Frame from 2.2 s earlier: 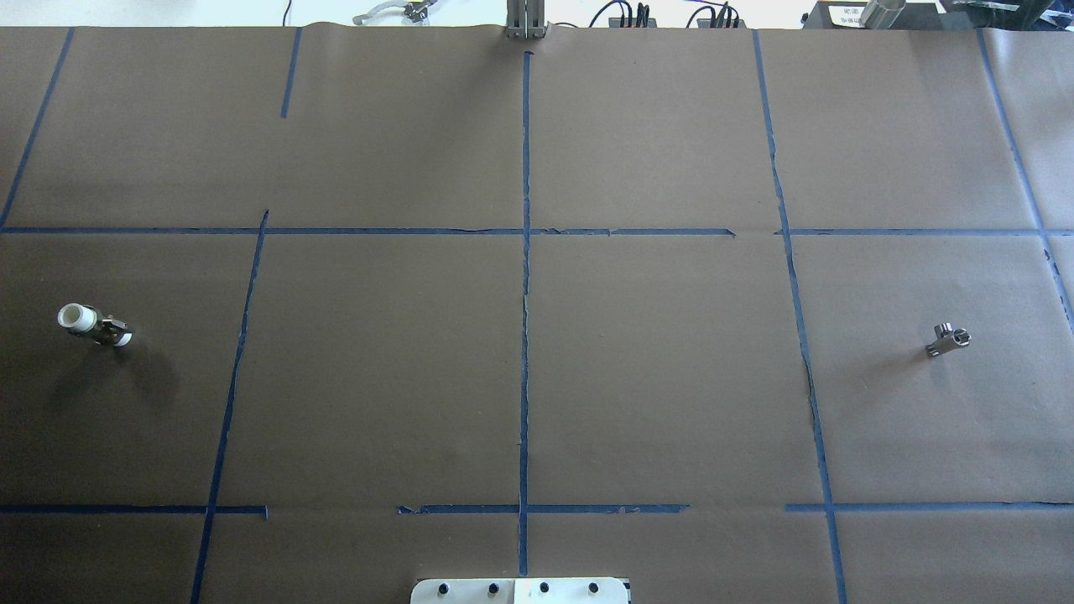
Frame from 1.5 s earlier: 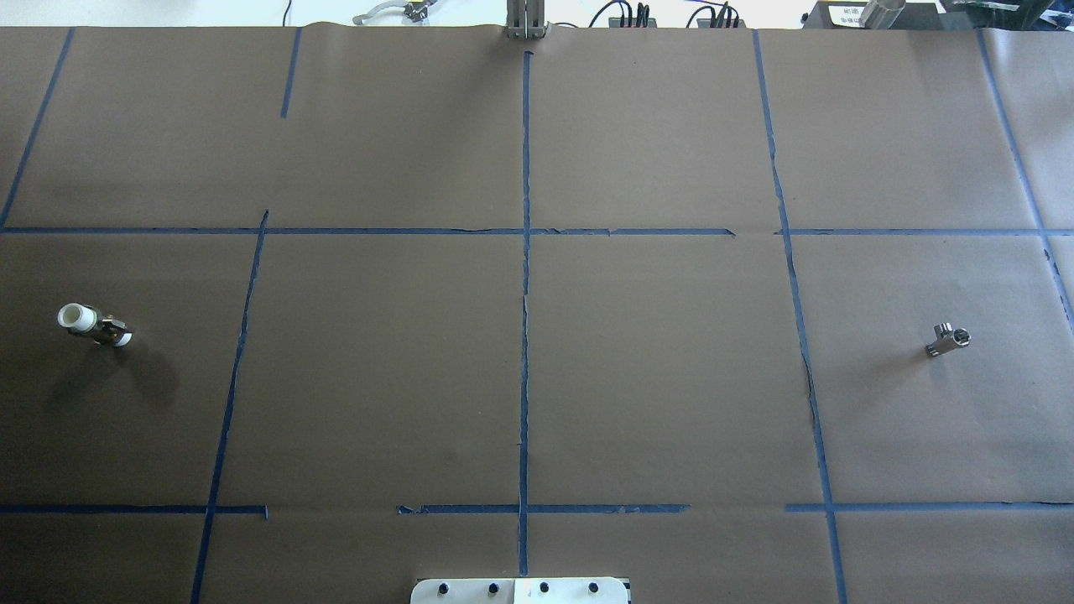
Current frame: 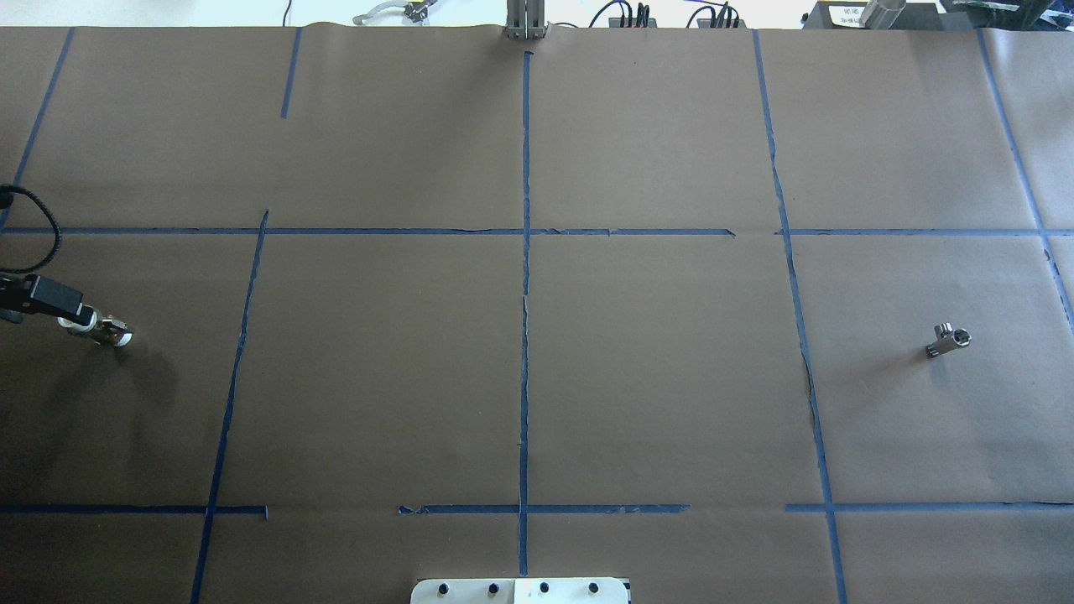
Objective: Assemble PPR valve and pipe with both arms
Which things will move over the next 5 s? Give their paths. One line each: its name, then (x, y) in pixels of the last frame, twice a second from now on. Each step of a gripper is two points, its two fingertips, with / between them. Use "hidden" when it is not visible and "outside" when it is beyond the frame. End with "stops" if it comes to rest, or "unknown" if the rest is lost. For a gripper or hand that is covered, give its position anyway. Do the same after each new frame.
white PPR valve with metal handle: (96, 325) (96, 325) (96, 325) (96, 325) (96, 325) (126, 301) (213, 299) (340, 315) (432, 326) (488, 331) (519, 334)
robot's left gripper: (26, 316)/(88, 318) (43, 323)/(105, 326) (50, 323)/(107, 326) (63, 324)/(100, 326) (67, 320)/(92, 321) (86, 303)/(110, 304) (179, 271)/(205, 271) (330, 309)/(357, 308) (425, 324)/(451, 322) (472, 329)/(498, 327) (501, 333)/(527, 331)

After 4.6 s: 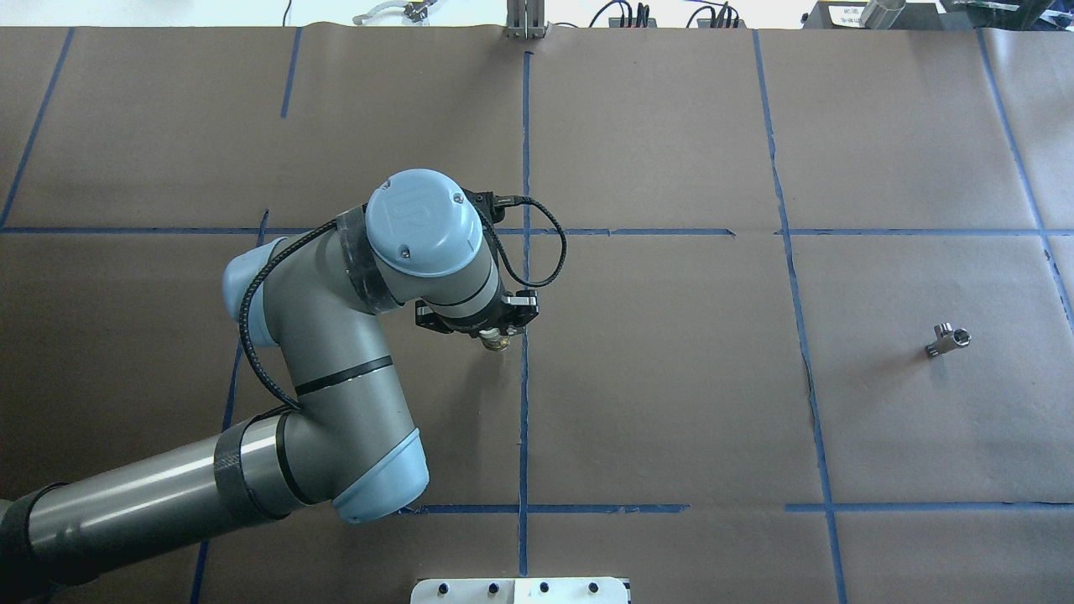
white PPR valve with metal handle: (493, 332) (523, 334) stops
robot's left gripper: (476, 331)/(502, 329) (505, 333)/(530, 330) (510, 332)/(535, 329) (506, 336)/(532, 333) (499, 338)/(540, 335) (489, 336)/(555, 330) (481, 333)/(551, 327) (436, 308)/(510, 299) (343, 269)/(417, 259) (299, 269)/(372, 262) (295, 271)/(368, 265)
robot's right gripper: outside outside outside outside outside outside (1070, 314)/outside (1037, 308)/outside (1050, 324)/outside (1023, 341)/outside (960, 340)/(1019, 327)

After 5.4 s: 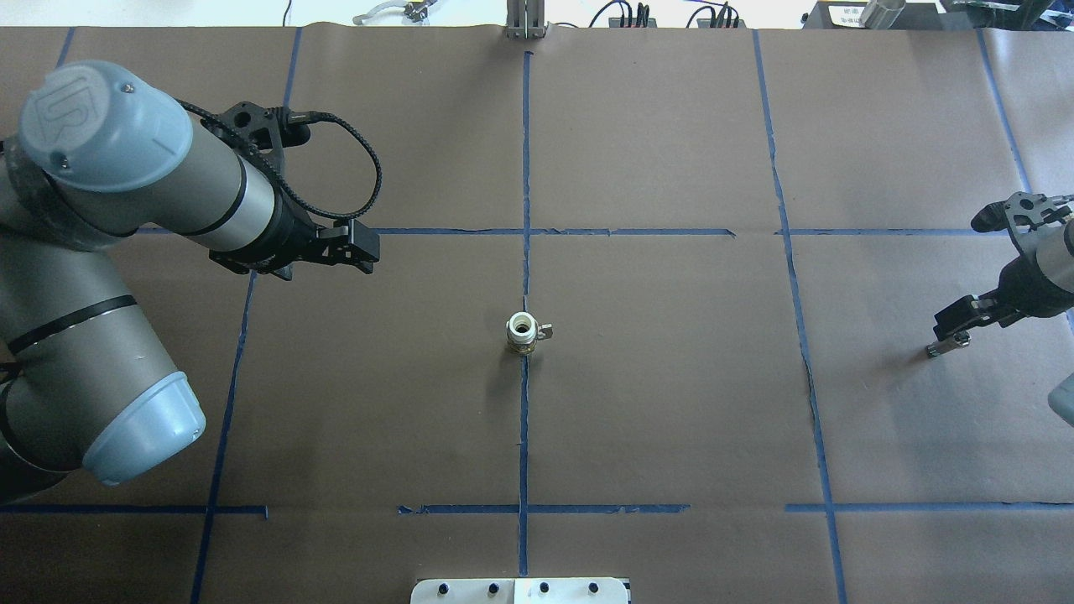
chrome tee pipe fitting: (948, 341) (948, 341) (949, 340) (924, 319) (818, 287) (675, 275) (595, 284) (559, 295) (523, 307) stops
robot's left gripper: (295, 272)/(368, 266) (295, 272)/(368, 266) (295, 272)/(369, 266) (295, 272)/(368, 266) (286, 276)/(360, 269) (281, 286)/(354, 280) (272, 300)/(345, 295) (272, 310)/(344, 305) stops
robot's right gripper: (937, 336)/(995, 323) (935, 342)/(979, 332) (941, 343)/(965, 337) (927, 329)/(945, 325) (816, 275)/(837, 274) (659, 275)/(681, 279) (551, 280)/(573, 287) (504, 295)/(526, 303) (507, 308)/(528, 315) (512, 309)/(533, 316) (510, 315)/(534, 322)

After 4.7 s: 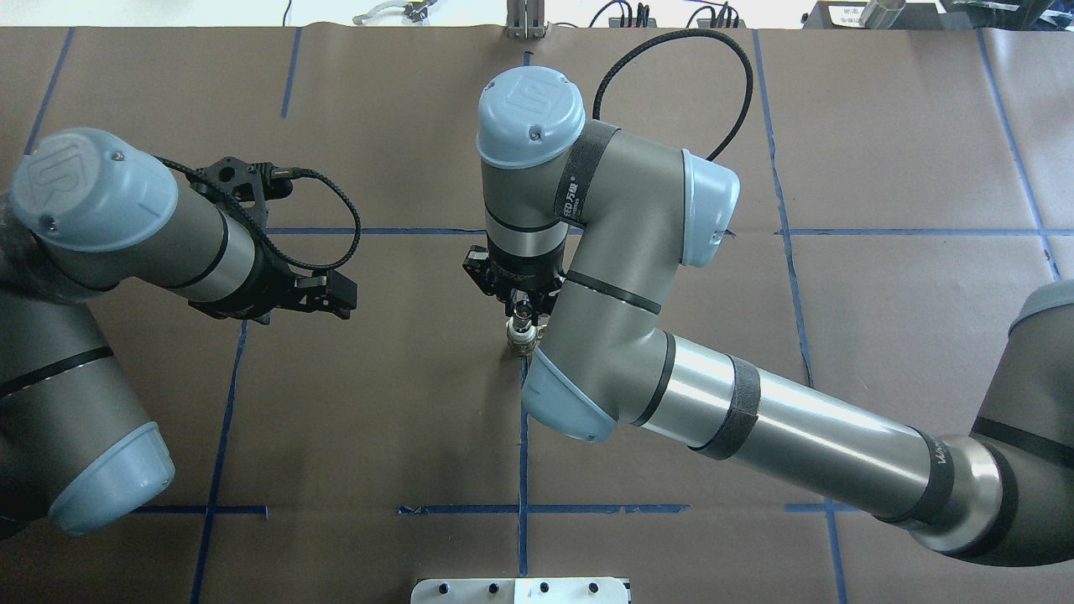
robot's left gripper: (273, 316)/(345, 311) (273, 315)/(345, 310) (270, 316)/(343, 311) (239, 320)/(312, 322) (151, 286)/(223, 298) outside/(49, 266) outside outside outside outside outside
robot's right gripper: (512, 312)/(534, 319) (501, 312)/(544, 326) (505, 302)/(568, 322) (651, 293)/(727, 310) (823, 257)/(901, 262) (1019, 246)/outside outside outside outside outside outside

